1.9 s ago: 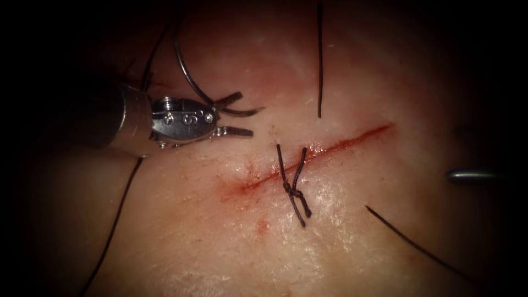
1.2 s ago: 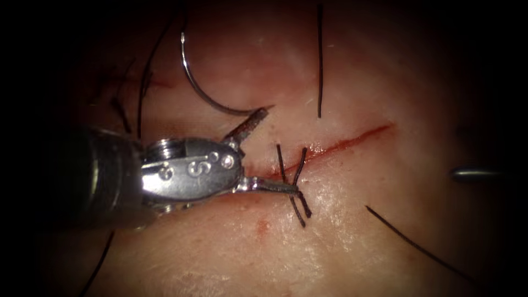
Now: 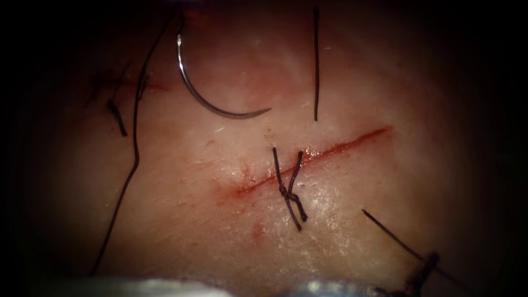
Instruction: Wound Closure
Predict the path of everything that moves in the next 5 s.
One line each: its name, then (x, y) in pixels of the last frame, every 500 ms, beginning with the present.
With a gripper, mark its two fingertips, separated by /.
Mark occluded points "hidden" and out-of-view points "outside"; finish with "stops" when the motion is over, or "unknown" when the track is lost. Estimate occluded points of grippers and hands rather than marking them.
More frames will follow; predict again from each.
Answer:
black suture thread: (365, 210) (370, 214) (370, 213) (369, 212) (368, 213) (365, 208) (362, 203) (356, 204) (346, 208) (346, 214) (343, 217)
left gripper: (435, 257)/(455, 296) outside outside (408, 221)/(412, 233) (387, 209)/(390, 221) (380, 198)/(380, 210) (372, 188)/(371, 199) (355, 186)/(352, 197) (332, 191)/(328, 202) (326, 198)/(323, 209) (337, 201)/(335, 212)
right gripper: outside outside outside (426, 133)/(416, 172) (365, 160)/(357, 202) (344, 197)/(341, 225) (324, 234)/(325, 248) (317, 241)/(320, 250) (319, 227)/(323, 238) (319, 197)/(322, 207) (336, 179)/(337, 189)

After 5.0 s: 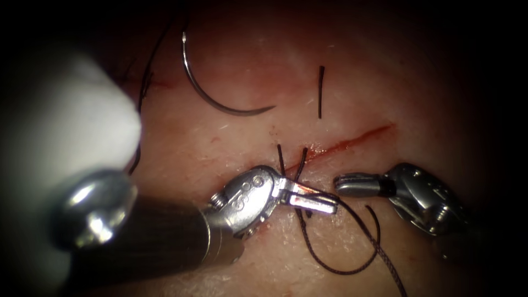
black suture thread: (343, 217) (343, 217) (343, 217) (343, 217) (343, 217) (343, 217) (333, 209) (333, 203) (340, 206) (339, 207) (343, 203)
left gripper: (337, 201)/(335, 212) (337, 201)/(335, 212) (337, 201)/(335, 212) (337, 201)/(335, 212) (338, 201)/(335, 212) (338, 202)/(335, 213) (315, 188)/(313, 199) (308, 172)/(307, 183) (319, 175)/(319, 186) (314, 181)/(315, 193) (321, 175)/(323, 188)
right gripper: (336, 179)/(337, 189) (336, 179)/(337, 189) (336, 179)/(337, 189) (336, 179)/(337, 189) (336, 179)/(337, 189) (336, 179)/(337, 189) (347, 158)/(347, 173) (369, 139)/(365, 171) (371, 148)/(363, 191) (361, 159)/(354, 204) (347, 172)/(341, 212)

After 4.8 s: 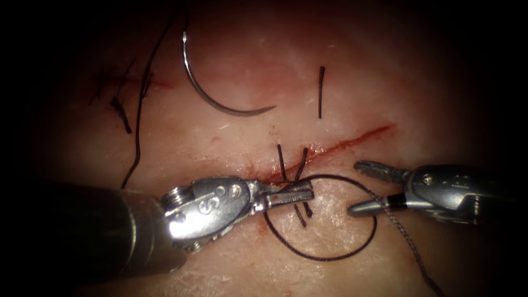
black suture thread: (338, 208) (350, 196) (362, 184) (371, 176) (378, 172) (381, 170) (375, 191) (373, 195) (350, 203) (348, 203) (339, 196)
left gripper: (311, 184)/(314, 196) (335, 162)/(337, 174) (359, 140)/(360, 153) (377, 125)/(378, 137) (387, 120)/(386, 131) (386, 116)/(385, 128) (365, 157)/(363, 169) (360, 158)/(359, 170) (349, 207)/(330, 259) (359, 221)/(342, 274) (366, 253)/(358, 288)
right gripper: (356, 165)/(348, 211) (335, 182)/(330, 214) (315, 200)/(312, 217) (306, 213)/(305, 222) (316, 220)/(316, 229) (327, 181)/(337, 226) (348, 166)/(357, 207) (349, 173)/(351, 206) (358, 158)/(361, 183) (354, 154)/(356, 175) (345, 146)/(343, 166)

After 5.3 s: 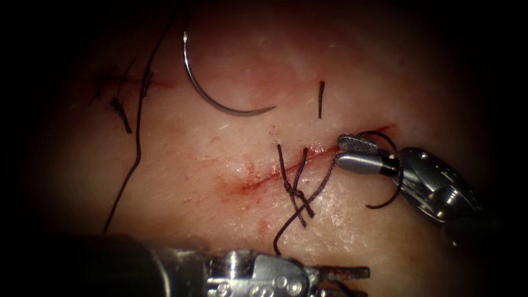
black suture thread: (334, 191) (335, 193) (341, 188) (351, 181) (380, 172) (381, 171) (372, 172) (357, 173) (346, 179) (341, 186) (332, 186)
left gripper: (370, 272)/(367, 296) (364, 253)/(364, 267) (433, 255)/(431, 272) (472, 169)/(471, 185) (485, 62)/(483, 76) (454, 57)/(452, 67) (425, 55)/(423, 65) (389, 79)/(388, 89) (364, 104)/(362, 114) (355, 103)/(351, 113) (328, 110)/(326, 121)
right gripper: (339, 141)/(336, 160) (339, 135)/(335, 153) (324, 135)/(318, 152) (298, 160)/(291, 179) (292, 182)/(288, 202) (284, 195)/(283, 217) (287, 185)/(287, 207) (314, 156)/(313, 176) (305, 165)/(305, 183) (281, 192)/(284, 211) (283, 185)/(287, 203)

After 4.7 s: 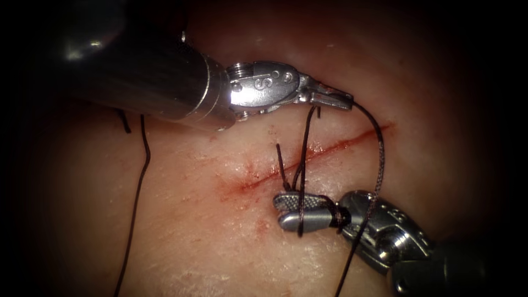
black suture thread: (340, 187) (327, 185) (320, 186) (327, 189) (346, 192) (369, 184) (374, 170) (361, 169) (345, 173) (350, 169) (353, 169)
left gripper: (352, 97)/(349, 108) (313, 119)/(311, 130) (290, 131)/(290, 142) (320, 137)/(320, 149) (391, 153)/(391, 167) (450, 110)/(450, 125) (431, 48)/(431, 61) (380, 54)/(380, 65) (351, 87)/(352, 97) (368, 72)/(369, 82) (359, 78)/(361, 89)
right gripper: (275, 200)/(279, 220) (289, 175)/(293, 191) (302, 157)/(305, 171) (306, 155)/(309, 169) (301, 162)/(303, 176) (283, 181)/(283, 197) (269, 199)/(269, 216) (282, 189)/(283, 202) (319, 148)/(320, 157) (309, 156)/(311, 165) (307, 144)/(310, 159)

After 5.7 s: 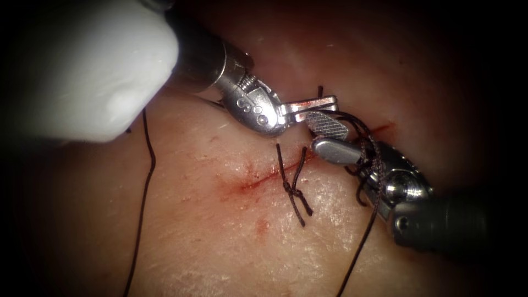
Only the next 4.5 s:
black suture thread: (355, 169) (356, 172) (353, 180) (352, 188) (352, 190) (353, 188) (355, 184) (352, 179) (346, 170) (338, 163)
left gripper: (335, 99)/(337, 109) (326, 125)/(328, 135) (318, 145)/(320, 156) (319, 166)/(320, 178) (320, 189)/(320, 201) (323, 205)/(323, 217) (328, 199)/(328, 211) (319, 186)/(319, 197) (303, 142)/(303, 153) (299, 96)/(299, 106)
right gripper: (308, 117)/(314, 144) (332, 113)/(337, 142) (330, 116)/(335, 145) (330, 114)/(328, 141) (335, 104)/(319, 128) (335, 99)/(312, 121) (326, 94)/(300, 117) (324, 93)/(306, 110) (338, 112)/(333, 119) (353, 130)/(348, 138)

